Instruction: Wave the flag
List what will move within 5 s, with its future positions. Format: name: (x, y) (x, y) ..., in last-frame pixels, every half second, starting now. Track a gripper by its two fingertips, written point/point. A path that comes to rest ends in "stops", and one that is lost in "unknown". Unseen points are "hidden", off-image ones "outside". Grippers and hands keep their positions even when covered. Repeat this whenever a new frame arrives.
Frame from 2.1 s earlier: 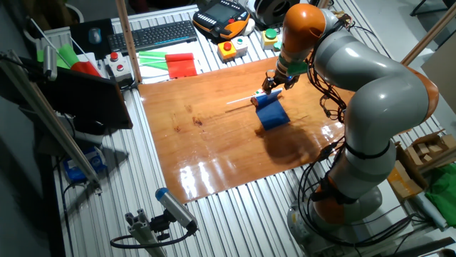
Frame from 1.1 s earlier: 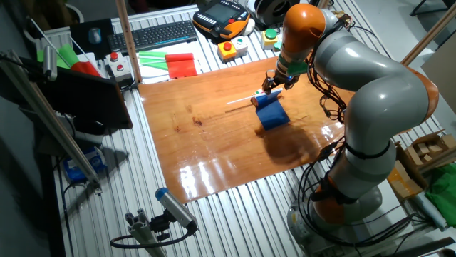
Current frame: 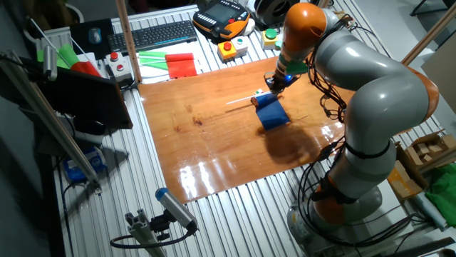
robot gripper: (274, 94)/(277, 93) (272, 94)/(275, 93) (267, 94)/(270, 93) (262, 94)/(265, 93) (258, 95)/(261, 94) (256, 95)/(263, 94) (255, 95)/(265, 94) (253, 96)/(265, 95) (251, 98)/(261, 99) (251, 97)/(257, 104) (251, 96)/(256, 104)

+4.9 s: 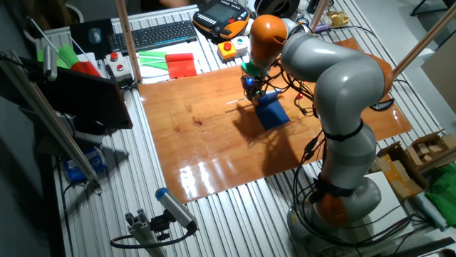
robot gripper: (251, 96)/(256, 104) (250, 96)/(256, 104) (247, 96)/(252, 103) (240, 96)/(245, 102) (236, 96)/(240, 105) (235, 98)/(237, 107) (234, 99)/(236, 109) (234, 100)/(236, 109) (234, 101)/(235, 109) (233, 102)/(234, 106) (236, 99)/(236, 102)

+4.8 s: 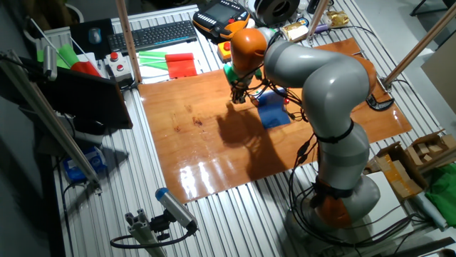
blue flag on white stick: (271, 108) (274, 107) (276, 107) (279, 107) (280, 107) (280, 108) (282, 109) (285, 109) (287, 108) (288, 113) (288, 118)
robot gripper: (234, 100)/(235, 103) (237, 97)/(238, 100) (241, 96)/(241, 99) (244, 96)/(244, 99) (244, 96)/(244, 99) (244, 96)/(244, 99) (246, 94)/(245, 97) (249, 91)/(248, 94) (251, 90)/(250, 93) stops

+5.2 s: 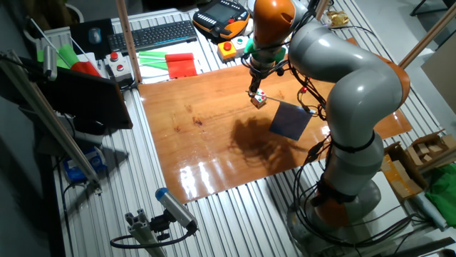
blue flag on white stick: (288, 119) (289, 118) (289, 117) (288, 118) (287, 117) (288, 113) (289, 107) (291, 108) (293, 101) (291, 93) (290, 86)

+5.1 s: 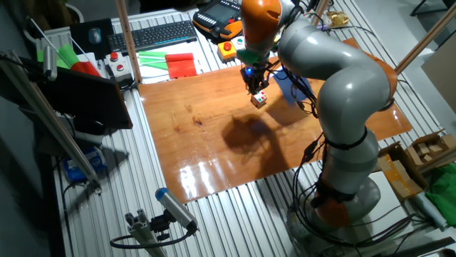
blue flag on white stick: (289, 84) (283, 80) (279, 80) (269, 67) (270, 70) (272, 75) (276, 81) (281, 87) (284, 95) (286, 101) (287, 106)

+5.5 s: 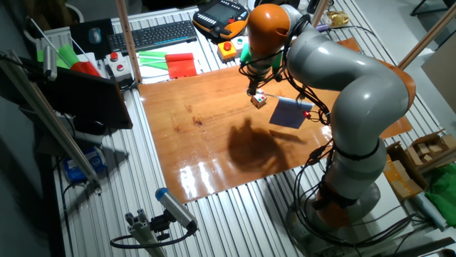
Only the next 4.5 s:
blue flag on white stick: (288, 111) (289, 116) (290, 111) (292, 107) (292, 104) (291, 99) (288, 92) (285, 88) (276, 84) (267, 75)

